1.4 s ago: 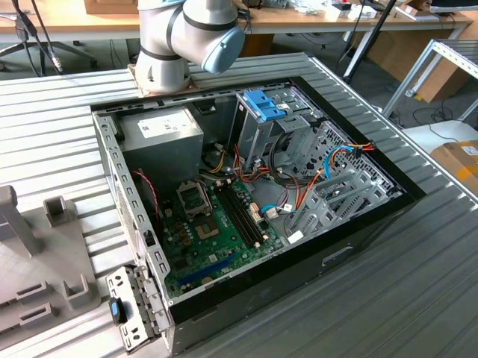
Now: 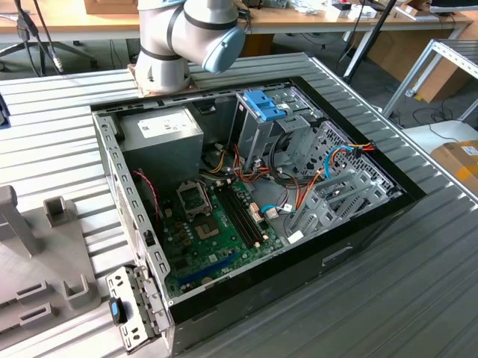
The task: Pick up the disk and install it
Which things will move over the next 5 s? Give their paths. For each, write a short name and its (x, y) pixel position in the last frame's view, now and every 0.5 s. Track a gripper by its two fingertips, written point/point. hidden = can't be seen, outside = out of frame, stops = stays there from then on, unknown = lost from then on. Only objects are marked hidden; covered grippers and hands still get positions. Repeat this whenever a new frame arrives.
hard disk in blue caddy: (4, 113) (7, 107) (8, 104) (9, 100) (11, 96) (12, 92) (12, 89) (14, 84) (16, 76) (22, 68) (29, 62)

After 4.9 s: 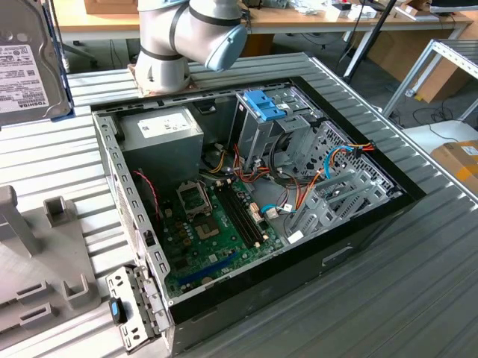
hard disk in blue caddy: (28, 62) (33, 61) (37, 59) (41, 58) (49, 57) (65, 55) (80, 53) (95, 51) (105, 50) (109, 50) (110, 50)
gripper: outside outside outside outside outside (17, 5)/(21, 18) (54, 5)/(60, 16) (65, 4)/(71, 16) (72, 4)/(78, 16) (76, 4)/(82, 16) (77, 4)/(83, 16)

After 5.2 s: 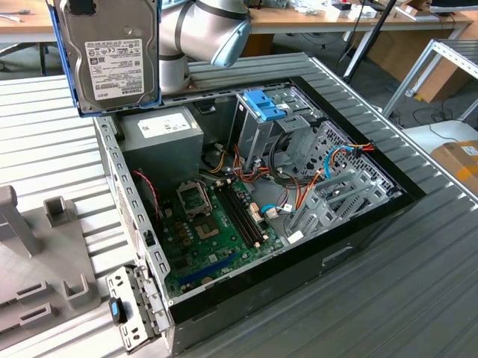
hard disk in blue caddy: (110, 50) (110, 50) (143, 48) (165, 47) (178, 46) (185, 46) (191, 47) (196, 50) (201, 56) (207, 63) (214, 70)
gripper: (77, 4)/(83, 16) (77, 4)/(84, 16) (123, 4)/(131, 14) (137, 4)/(146, 14) (154, 3)/(163, 14) (166, 3)/(175, 13) (168, 3)/(177, 13) (174, 8)/(183, 18) (180, 14)/(190, 25) (186, 21)/(196, 32) (194, 30)/(205, 42)

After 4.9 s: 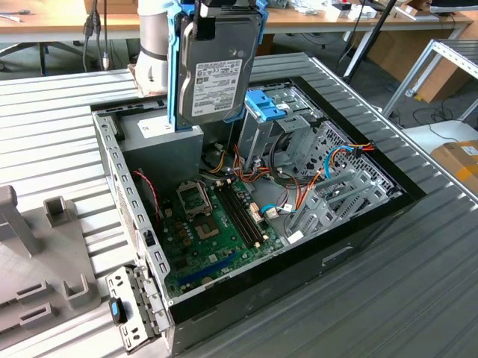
hard disk in blue caddy: (213, 69) (221, 77) (229, 82) (238, 85) (245, 92) (253, 100) (263, 110) (273, 121) (283, 122) (292, 121) (304, 125)
gripper: (193, 28)/(204, 40) (200, 35)/(211, 48) (207, 42)/(219, 56) (216, 43)/(229, 56) (225, 48)/(238, 62) (236, 58)/(250, 72) (244, 67)/(259, 82) (258, 80)/(273, 96) (263, 81)/(279, 97) (281, 79)/(297, 94) (296, 82)/(313, 98)

